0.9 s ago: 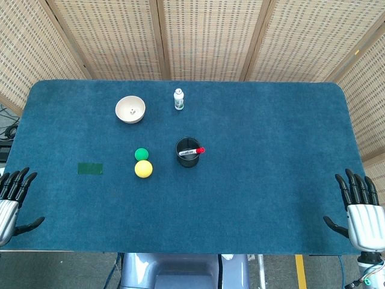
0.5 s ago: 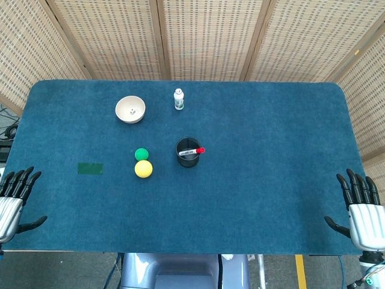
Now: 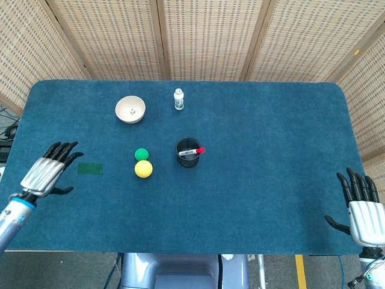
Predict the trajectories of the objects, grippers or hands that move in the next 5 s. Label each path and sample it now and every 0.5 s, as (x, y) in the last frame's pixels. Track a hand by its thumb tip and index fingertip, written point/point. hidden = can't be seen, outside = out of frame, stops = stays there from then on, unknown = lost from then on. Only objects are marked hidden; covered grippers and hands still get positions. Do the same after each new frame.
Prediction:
left robot hand: (73, 188)/(83, 154) (92, 172)/(102, 157) (96, 170)/(103, 160) (98, 169)/(105, 160) (97, 170)/(104, 162) (94, 172)/(100, 164) (89, 169)/(96, 161) (95, 169)/(99, 161) (98, 168)/(101, 162) stops

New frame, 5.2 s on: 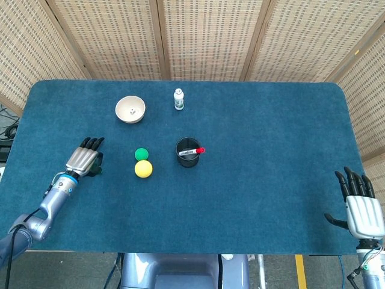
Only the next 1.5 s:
green tape strip: (90, 169) (90, 169) (75, 167) (60, 150)
left robot hand: (100, 168)/(100, 164) (96, 167)/(97, 165) (65, 164)/(65, 161) (49, 153)/(49, 150)

